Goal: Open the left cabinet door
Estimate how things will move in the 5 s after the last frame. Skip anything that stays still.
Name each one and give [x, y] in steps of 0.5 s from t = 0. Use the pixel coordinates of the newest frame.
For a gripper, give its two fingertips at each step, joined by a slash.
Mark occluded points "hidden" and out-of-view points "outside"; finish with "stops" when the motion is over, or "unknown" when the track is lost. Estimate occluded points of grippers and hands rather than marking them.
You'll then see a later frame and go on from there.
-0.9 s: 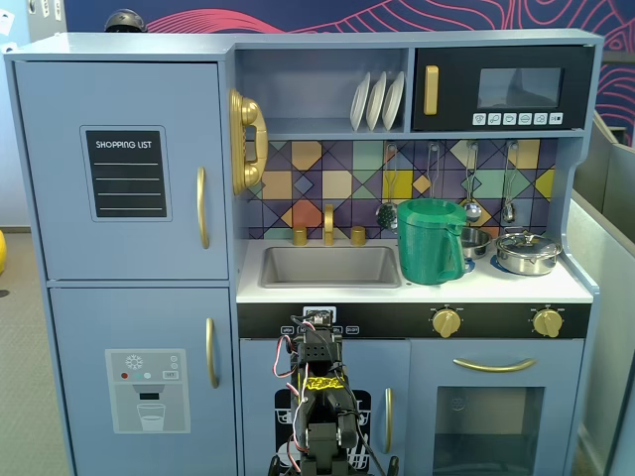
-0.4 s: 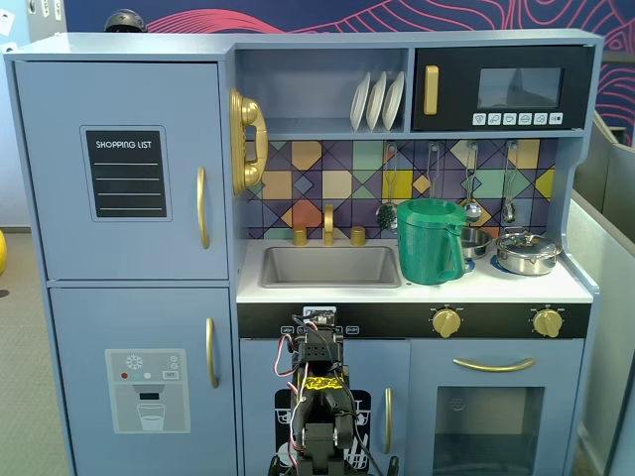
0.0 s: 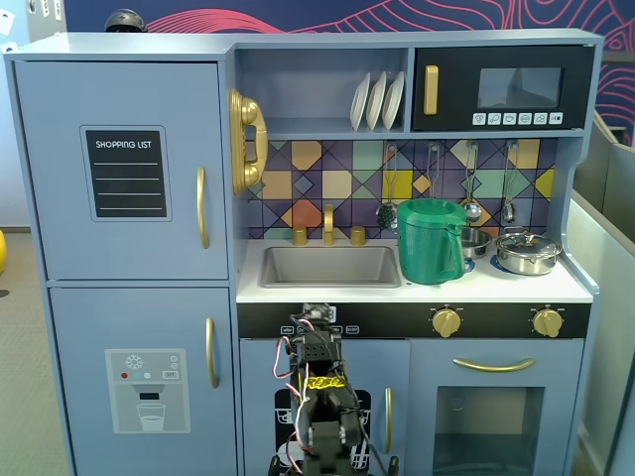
gripper: [323, 405]/[320, 405] [289, 335]/[285, 335] [258, 278]/[254, 281] [239, 252]/[233, 253] [212, 231]/[202, 235] [204, 217]/[195, 221] [210, 217]/[200, 220] [183, 220]/[175, 224] [160, 240]/[153, 247] [221, 238]/[213, 242] [246, 245]/[239, 247]

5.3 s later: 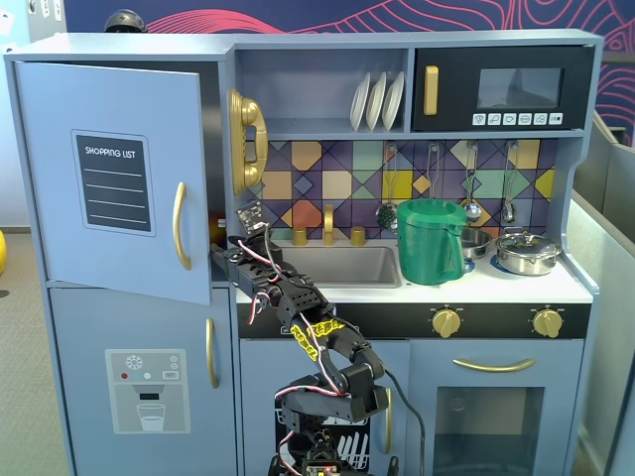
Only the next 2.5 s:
blue cabinet door with shopping list: [119, 179] [103, 187] [88, 193] [82, 194] stops
gripper: [229, 241]/[222, 243] [172, 253]/[167, 258] [145, 263]/[140, 269] [253, 286]/[248, 288] [331, 403]/[325, 403] [336, 424]/[332, 423]

